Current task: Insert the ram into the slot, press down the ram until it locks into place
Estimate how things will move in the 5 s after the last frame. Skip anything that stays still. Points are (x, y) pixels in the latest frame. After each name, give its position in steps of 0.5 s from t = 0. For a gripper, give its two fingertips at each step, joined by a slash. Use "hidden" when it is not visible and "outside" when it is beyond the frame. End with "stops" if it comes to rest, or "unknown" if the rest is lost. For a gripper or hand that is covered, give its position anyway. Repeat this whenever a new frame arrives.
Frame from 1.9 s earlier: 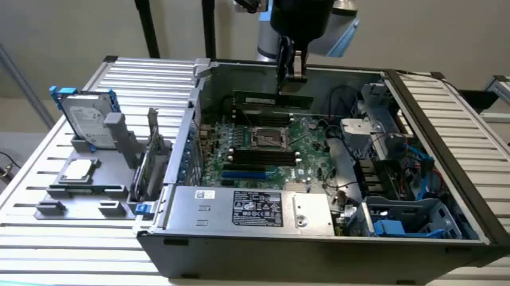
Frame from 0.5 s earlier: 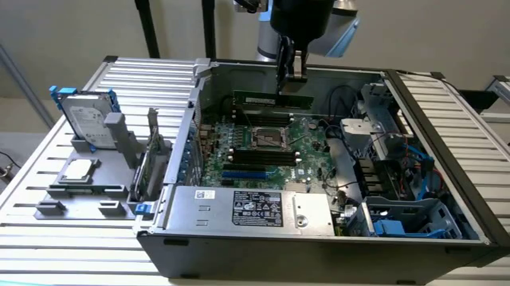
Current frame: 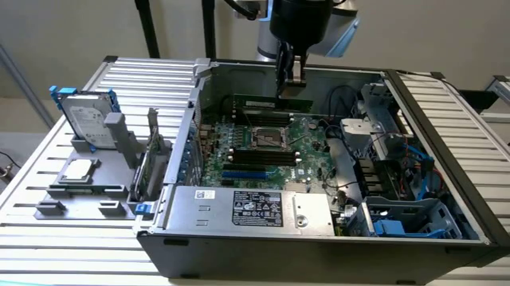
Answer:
green RAM stick: (273, 103) (272, 107) (271, 111) (271, 115) (270, 119) (269, 123) (269, 127) (269, 130) (268, 134) (268, 137) (267, 141)
gripper: (283, 96)/(283, 97) (282, 100)/(282, 101) (281, 104)/(281, 105) (280, 108)/(280, 109) (279, 112)/(279, 113) (278, 115)/(279, 117) (277, 119)/(278, 120) (277, 123)/(277, 124) (276, 126)/(276, 127) (275, 129)/(275, 131) (274, 133)/(275, 134)

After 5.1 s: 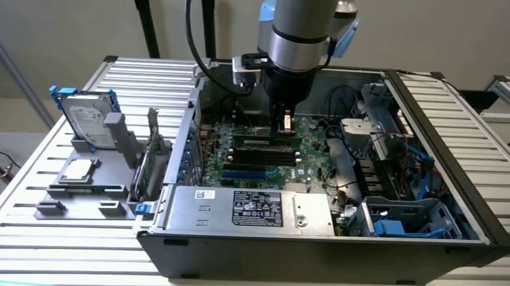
green RAM stick: (267, 141) (266, 145) (266, 147) (265, 149) (265, 151) stops
gripper: (274, 133)/(274, 135) (274, 137)/(274, 138) (273, 140)/(273, 141) (272, 143)/(272, 144) stops

